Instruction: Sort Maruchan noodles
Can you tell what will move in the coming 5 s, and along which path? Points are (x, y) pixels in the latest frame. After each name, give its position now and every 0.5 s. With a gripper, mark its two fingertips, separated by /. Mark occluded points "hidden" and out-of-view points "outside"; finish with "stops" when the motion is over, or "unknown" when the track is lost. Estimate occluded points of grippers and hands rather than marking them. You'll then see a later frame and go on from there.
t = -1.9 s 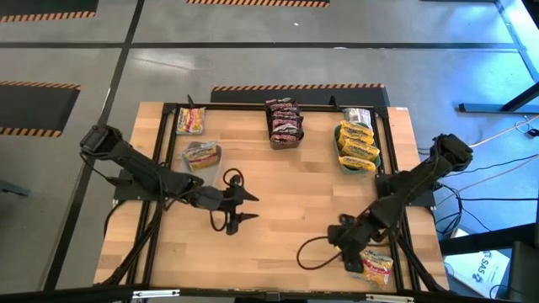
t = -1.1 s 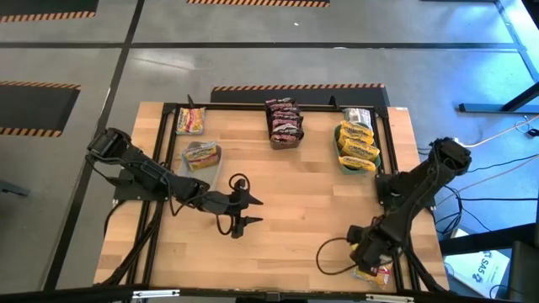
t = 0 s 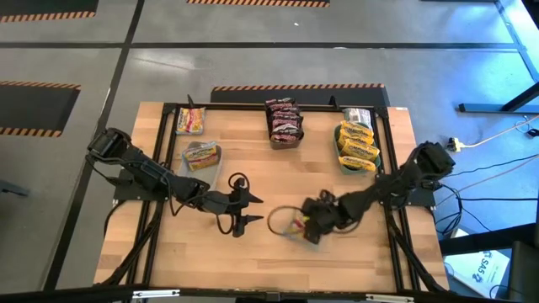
yellow and pink Maruchan packet: (302, 229) (297, 221) stops
robot's left gripper: (263, 202)/(264, 217) (271, 208)/(272, 222) (290, 217)/(290, 232) (287, 212)/(287, 225) (276, 207)/(277, 221) (282, 213)/(283, 227) (278, 212)/(279, 226) (272, 213)/(272, 227) (283, 213)/(283, 226) (279, 210)/(279, 223) (287, 211)/(287, 224)
robot's right gripper: (306, 225)/(311, 213) (311, 212)/(316, 199) (315, 208)/(320, 198) (309, 206)/(314, 196) (305, 205)/(311, 196) (306, 224)/(313, 212) (308, 230)/(315, 219) (314, 241)/(322, 231) (307, 230)/(315, 219) (307, 230)/(316, 222) (303, 232)/(311, 224)

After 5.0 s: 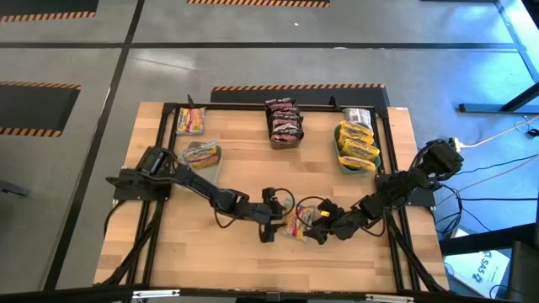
yellow and pink Maruchan packet: (297, 220) (296, 218) (296, 216) (294, 217) (293, 216) (287, 218) (283, 217) (281, 215) (283, 218) (280, 226) (279, 218)
robot's left gripper: (287, 211)/(287, 224) (282, 209)/(283, 223) (283, 209)/(283, 222) (281, 210)/(281, 223) (273, 209)/(272, 223) (275, 206)/(275, 221) (281, 204)/(280, 221) (284, 210)/(282, 224) (281, 214)/(280, 224) (277, 221)/(276, 231) (277, 208)/(276, 219)
robot's right gripper: (303, 232)/(311, 224) (302, 231)/(310, 222) (294, 226)/(302, 218) (293, 225)/(296, 220) (294, 224)/(295, 220) (293, 223)/(294, 218) (293, 224)/(293, 219) (288, 221)/(287, 215) (301, 227)/(300, 212) (308, 230)/(309, 215) (302, 222)/(303, 207)

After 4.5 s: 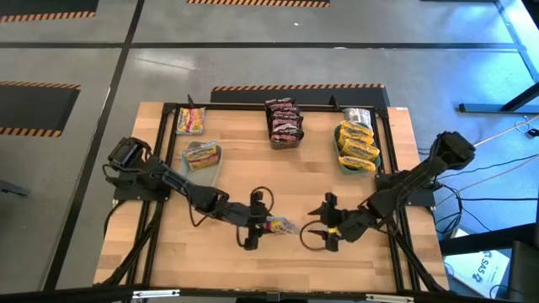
yellow and pink Maruchan packet: (280, 226) (279, 218) (278, 210) (277, 203) (278, 203) (278, 204) (275, 205) (270, 199) (271, 199) (271, 199) (265, 195)
robot's left gripper: (277, 221)/(276, 231) (277, 208)/(276, 219) (277, 202)/(277, 213) (277, 201)/(277, 213) (277, 203)/(276, 215) (277, 199)/(277, 212) (250, 195)/(251, 211) (254, 188)/(254, 206) (273, 189)/(274, 207) (271, 194)/(272, 208) (270, 197)/(270, 204)
robot's right gripper: (308, 230)/(309, 215) (302, 222)/(303, 207) (287, 222)/(287, 206) (281, 216)/(281, 200) (278, 215)/(278, 201) (277, 211)/(277, 204) (278, 212)/(278, 206) (277, 206)/(278, 201) stops

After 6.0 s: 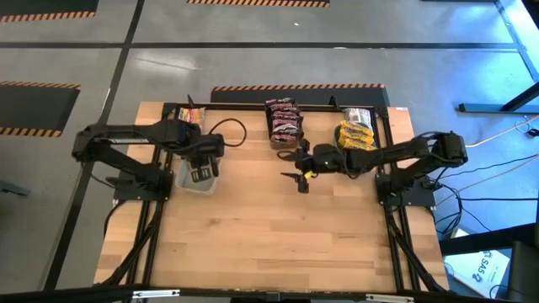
yellow and pink Maruchan packet: (190, 120) (190, 120) (190, 120) (190, 120) (190, 120) (190, 120) (196, 120) (219, 129) (236, 142) (243, 154) (250, 166)
robot's left gripper: (203, 154)/(204, 159) (203, 164)/(204, 168) (203, 163)/(205, 168) (205, 144)/(207, 153) (210, 111)/(216, 120) (193, 111)/(200, 115) (189, 116)/(193, 119) (222, 121)/(225, 125) (245, 145)/(246, 149) (250, 157)/(251, 162) (202, 170)/(203, 175)

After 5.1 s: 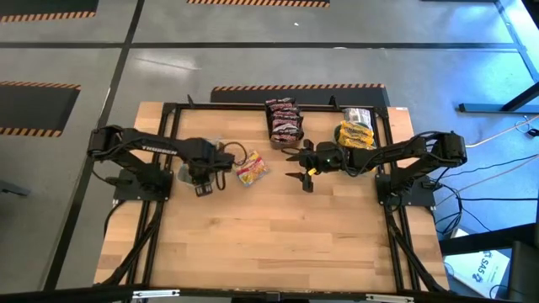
yellow and pink Maruchan packet: (200, 167) (207, 174) (221, 180) (225, 183) stops
clear plastic container: (200, 164) (207, 169) (218, 175) stops
yellow and pink Maruchan packet: hidden (205, 152) hidden hidden (212, 162) (205, 161) stops
green container of yellow packets: (357, 149) (357, 149) (357, 149) (357, 149) (357, 149) (357, 149) (357, 149) (357, 149) (346, 150) (338, 151) (355, 165)
robot's left gripper: (198, 174)/(200, 179) (224, 187)/(225, 192) (242, 177)/(243, 182) (251, 172)/(252, 178) (254, 191)/(254, 196) (245, 184)/(245, 189) stops
robot's right gripper: (285, 174)/(286, 161) (285, 174)/(286, 161) (287, 169)/(288, 156) (286, 160)/(289, 147) (297, 164)/(300, 152) (338, 179)/(343, 168) (348, 174)/(354, 164) (346, 175)/(350, 167) (332, 173)/(333, 173) (326, 175)/(327, 175) (341, 187)/(341, 187)

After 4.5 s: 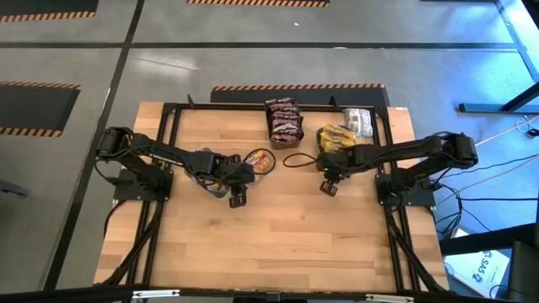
yellow and pink Maruchan packet: (225, 180) (225, 180) (225, 180) (219, 180) (212, 179) (204, 178) (197, 178) stops
yellow and pink Maruchan packet: (257, 164) (257, 164) (257, 164) (255, 165) (254, 166) (254, 166) (255, 165) (262, 170) (263, 191) (254, 208) (253, 207)
clear plastic container: (221, 175) (221, 175) (221, 175) (218, 175) (212, 175) (205, 175) (199, 175) stops
yellow and pink Maruchan packet: (205, 161) (205, 161) (205, 161) (203, 161) (199, 161) (194, 161) stops
green container of yellow packets: (338, 151) (355, 165) (360, 172) stops
robot's left gripper: (247, 183)/(247, 188) (247, 185)/(247, 190) (247, 185)/(247, 191) (243, 185)/(244, 190) (245, 167)/(248, 171) (222, 184)/(225, 189) (246, 163)/(250, 168) (255, 162)/(258, 166) (263, 199)/(262, 205) (252, 216)/(251, 223) (248, 217)/(247, 223)
robot's right gripper: (326, 175)/(327, 175) (341, 187)/(341, 187) (343, 198)/(344, 198) (343, 196)/(348, 189) (308, 184)/(312, 175) (310, 186)/(314, 177) (291, 186)/(295, 177) (286, 189)/(290, 180) (290, 198)/(292, 189) (272, 198)/(276, 185) (258, 197)/(263, 184)

